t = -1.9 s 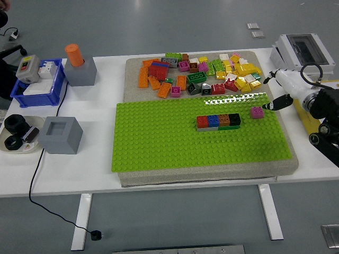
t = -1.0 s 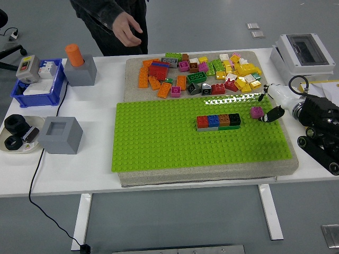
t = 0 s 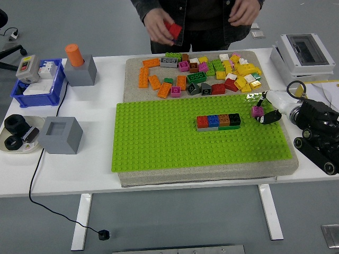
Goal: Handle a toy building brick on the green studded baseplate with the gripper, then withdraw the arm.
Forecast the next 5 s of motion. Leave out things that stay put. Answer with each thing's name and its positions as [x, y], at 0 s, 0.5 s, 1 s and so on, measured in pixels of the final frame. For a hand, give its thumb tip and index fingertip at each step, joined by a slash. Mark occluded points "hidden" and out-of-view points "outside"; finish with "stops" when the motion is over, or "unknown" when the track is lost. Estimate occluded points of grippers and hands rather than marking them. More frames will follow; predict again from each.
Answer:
pink toy brick: [257, 112] [257, 111] [257, 112] [257, 112] [257, 112] [257, 112] [258, 111] [255, 105] [238, 103] [213, 107] [207, 113]
red and blue brick stack: [171, 30] [193, 0] [197, 0] [196, 0] [195, 1] [194, 1] [193, 1] [189, 2] [175, 7] [165, 3] [161, 38]
small red toy brick: hidden [204, 2] [209, 1] [208, 1] [207, 1] [206, 1] [205, 1] [210, 3] [261, 56] hidden hidden
white and black robot hand: [255, 118]/[257, 106] [253, 115]/[255, 104] [253, 113]/[255, 104] [252, 120]/[255, 101] [253, 119]/[258, 103] [252, 119]/[258, 105] [253, 117]/[258, 105] [251, 111]/[255, 99] [236, 110]/[237, 96] [211, 114]/[211, 101] [206, 119]/[206, 106]
human hand on the left: [174, 23]/[173, 39] [191, 6]/[195, 9] [194, 4]/[200, 7] [192, 5]/[198, 8] [191, 5]/[197, 9] [190, 6]/[196, 9] [189, 6]/[194, 10] [182, 5]/[191, 11] [177, 6]/[172, 17] [159, 3]/[159, 12] [142, 6]/[141, 14]
human hand on the right: [230, 16]/[229, 21] [204, 4]/[198, 11] [211, 2]/[205, 6] [210, 3]/[203, 7] [209, 4]/[202, 7] [208, 4]/[202, 7] [207, 4]/[201, 7] [214, 4]/[206, 9] [258, 54]/[264, 62] [254, 76]/[267, 86] [181, 48]/[189, 59]

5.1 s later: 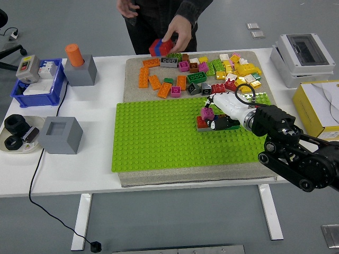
red and blue brick stack: [161, 48] [168, 67] [169, 71] stops
white and black robot hand: [206, 121]/[206, 107] [204, 124]/[204, 111] [203, 124]/[204, 110] [203, 124]/[204, 110] [203, 125]/[204, 111] [203, 126]/[203, 111] [201, 126]/[202, 110] [199, 126]/[200, 108] [196, 124]/[197, 100] [198, 130]/[201, 109] [199, 133]/[204, 113]
human hand on the left: [139, 7]/[137, 14] [43, 3]/[34, 9] outside outside outside outside outside outside outside outside outside

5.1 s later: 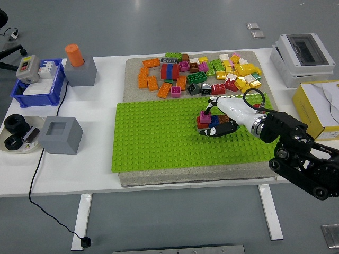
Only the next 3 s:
white and black robot hand: [200, 133]/[205, 114] [198, 134]/[203, 115] [197, 134]/[202, 116] [202, 124]/[208, 106] [218, 108]/[225, 91] [263, 104]/[263, 82] [266, 107]/[261, 89]

